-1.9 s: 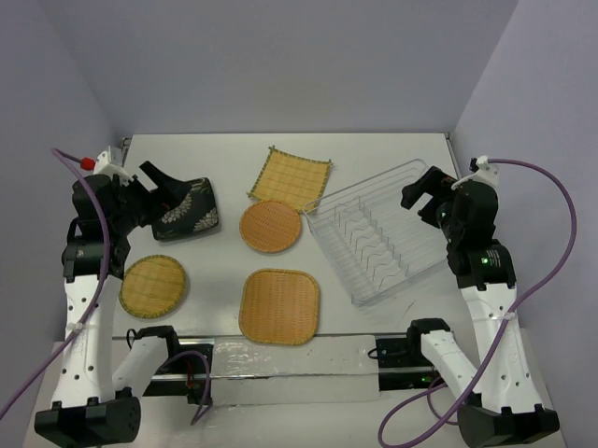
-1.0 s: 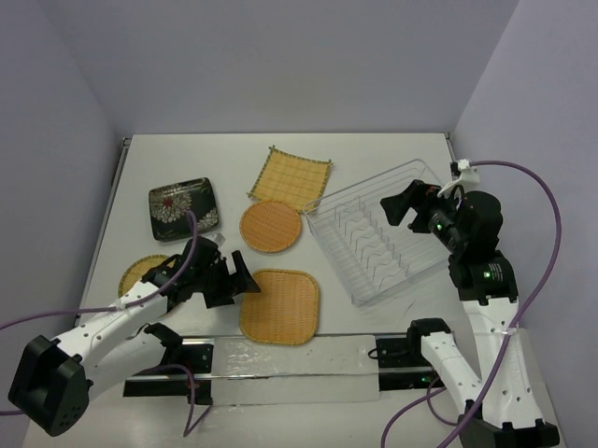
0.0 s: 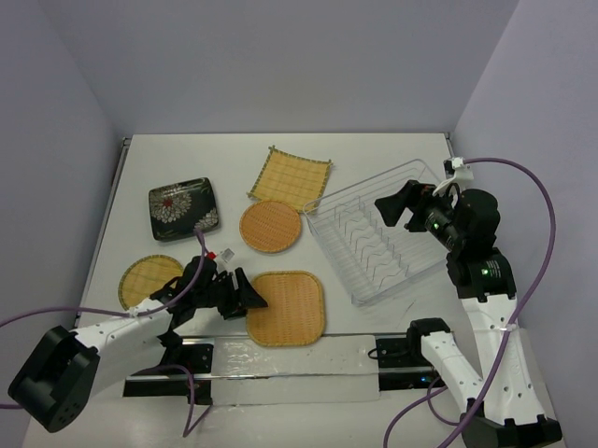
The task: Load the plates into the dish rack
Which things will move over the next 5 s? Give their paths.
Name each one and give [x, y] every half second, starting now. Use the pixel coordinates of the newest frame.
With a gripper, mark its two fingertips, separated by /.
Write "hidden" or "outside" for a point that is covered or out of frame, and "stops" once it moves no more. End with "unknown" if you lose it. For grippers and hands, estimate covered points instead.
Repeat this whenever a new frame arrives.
rounded square wicker plate: [285, 309] [289, 307] [255, 247] [253, 191] [310, 175] [339, 194] [339, 193] [339, 194] [344, 199] [350, 201] [356, 201]
robot's left gripper: [253, 312]/[267, 304] [260, 311]/[261, 311] [239, 259]/[240, 259] [226, 190]/[227, 190] [300, 147]/[301, 148] [330, 186]/[331, 187] [332, 179]/[333, 180] [330, 181]/[331, 182] [334, 183]/[335, 184] [342, 182]/[346, 188] [341, 173]/[353, 192]
robot's right gripper: [377, 200]/[406, 202] [379, 200]/[408, 201] [380, 202]/[409, 203] [381, 204]/[409, 203] [389, 204]/[415, 203] [401, 199]/[431, 206] [403, 199]/[434, 207] stops

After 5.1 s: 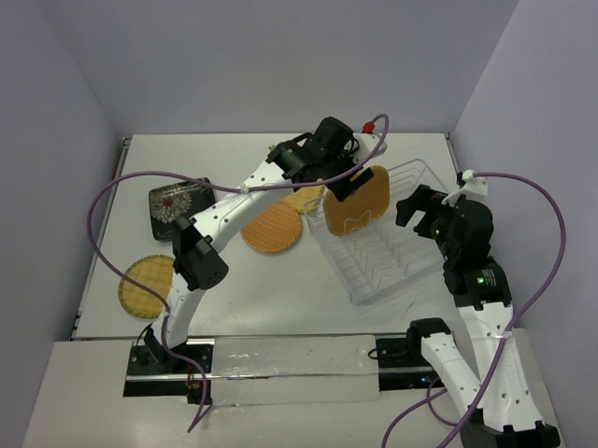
black floral square plate: [184, 209] [184, 209] [184, 209] [184, 209] [184, 209] [187, 209] [196, 210] [192, 191] [229, 161] [304, 183] [350, 212]
robot's left gripper: [339, 170]/[354, 192] [269, 129]/[299, 144] [156, 177]/[186, 170] [121, 198]/[142, 185] [140, 211]/[155, 196] [160, 214]/[172, 202] [172, 215]/[172, 215] [167, 188]/[167, 188] [200, 155]/[200, 155] [283, 167]/[283, 167] [337, 183]/[337, 183]
robot's right gripper: [399, 202]/[432, 211] [396, 203]/[428, 211] [394, 202]/[427, 210] [398, 201]/[431, 209] [400, 200]/[433, 209] [400, 201]/[433, 209] [401, 201]/[434, 209] [403, 201]/[437, 209] [403, 202]/[437, 210] [411, 203]/[444, 214] [418, 202]/[451, 217]

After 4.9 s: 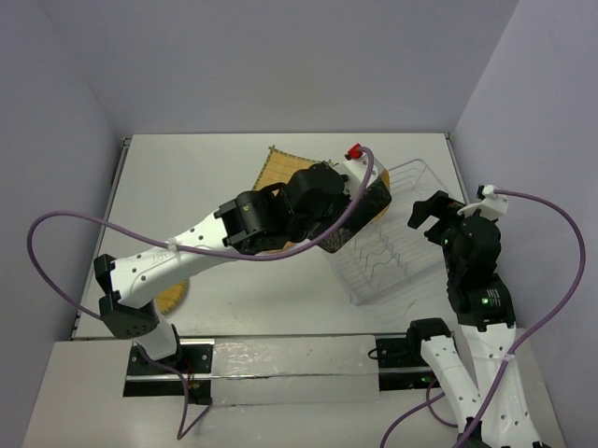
robot's left gripper: [333, 185]/[333, 185] [362, 175]/[362, 175] [365, 183]/[365, 183] [366, 187]/[366, 187] [365, 192]/[365, 192] [363, 190]/[363, 190] [365, 192]/[365, 192] [362, 201]/[362, 201] [360, 188]/[369, 201] [357, 159]/[381, 186] [202, 180]/[233, 171]
robot's right gripper: [417, 202]/[449, 216] [426, 203]/[459, 220] [428, 204]/[460, 222] [428, 204]/[460, 222] [426, 204]/[458, 222] [425, 204]/[457, 222] [425, 204]/[457, 222] [423, 205]/[455, 223] [422, 205]/[454, 223] [416, 206]/[448, 221] [390, 211]/[421, 217]

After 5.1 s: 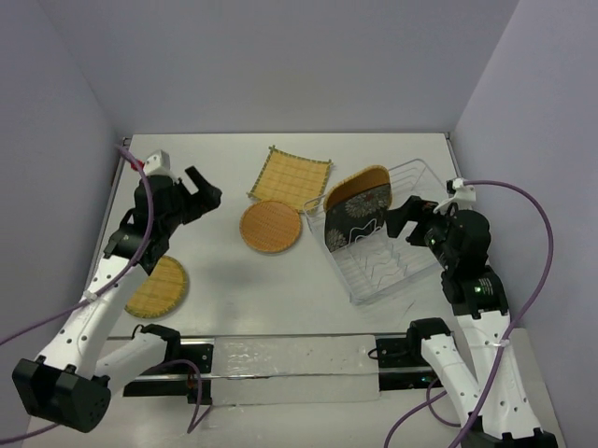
round orange wicker plate: [270, 226] [270, 226] [270, 226] [270, 226] [273, 226] [269, 214] [258, 188] [310, 151] [354, 208] [364, 221] [360, 217]
robot's left gripper: [193, 204]/[220, 191] [226, 224]/[247, 213] [236, 235]/[254, 224] [246, 229]/[259, 220] [250, 228]/[259, 220] [253, 228]/[253, 228] [236, 191]/[237, 191] [287, 141]/[288, 142] [362, 208]/[363, 210] [368, 207]/[369, 208] [370, 201]/[370, 202]
robot's right gripper: [385, 212]/[416, 216] [375, 214]/[404, 215] [376, 211]/[406, 215] [380, 210]/[411, 214] [383, 209]/[413, 214] [386, 207]/[417, 213] [391, 207]/[423, 212] [415, 204]/[447, 219] [438, 207]/[468, 228] stops

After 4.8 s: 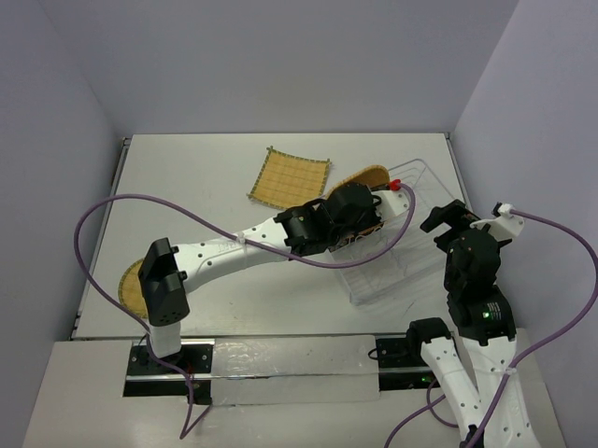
robot's left gripper: [369, 203]/[369, 205] [370, 200]/[370, 201] [369, 208]/[369, 209] [364, 210]/[367, 215] [365, 191]/[381, 216] [252, 106]/[281, 124] [239, 148]/[257, 149] [248, 170]/[263, 168] [252, 191]/[266, 185] [257, 192]/[270, 186] [259, 192]/[270, 186]
robot's right gripper: [436, 207]/[466, 229] [434, 207]/[465, 228] [434, 207]/[464, 228] [433, 208]/[464, 228] [431, 208]/[462, 228] [422, 202]/[455, 219] [415, 188]/[448, 204] [416, 188]/[448, 204] [417, 190]/[449, 207] [424, 191]/[457, 208] [431, 191]/[464, 210]

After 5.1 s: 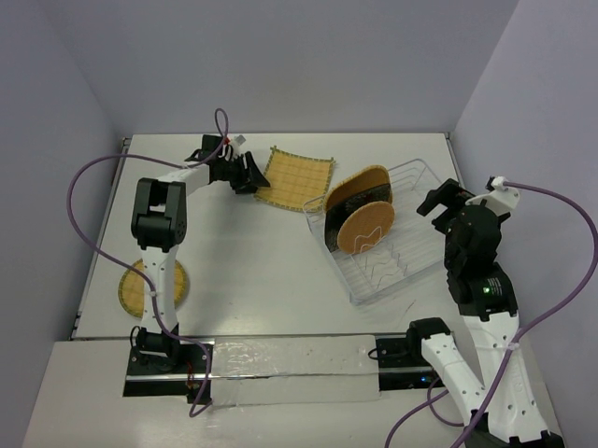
square yellow bamboo plate: [295, 180] [303, 182] [287, 191] [275, 201] [265, 207] [263, 211] [258, 212] [265, 206] [298, 177] [395, 203] [400, 232]
robot's left gripper: [260, 192]/[270, 186] [268, 193]/[268, 193] [252, 178]/[252, 178] [235, 213]/[235, 213] [229, 216]/[229, 216] [226, 221]/[226, 221] [223, 220]/[223, 220] [199, 191]/[221, 173] [146, 147]/[172, 127] [153, 162]/[178, 142] [155, 164]/[180, 144]
robot's right gripper: [431, 191]/[465, 210] [438, 192]/[471, 211] [408, 192]/[442, 202] [319, 188]/[349, 177] [265, 270]/[271, 237] [254, 257]/[260, 227] [264, 239]/[267, 230] [264, 220]/[266, 217] [293, 170]/[295, 170] [419, 191]/[421, 193] [408, 223]/[410, 225]

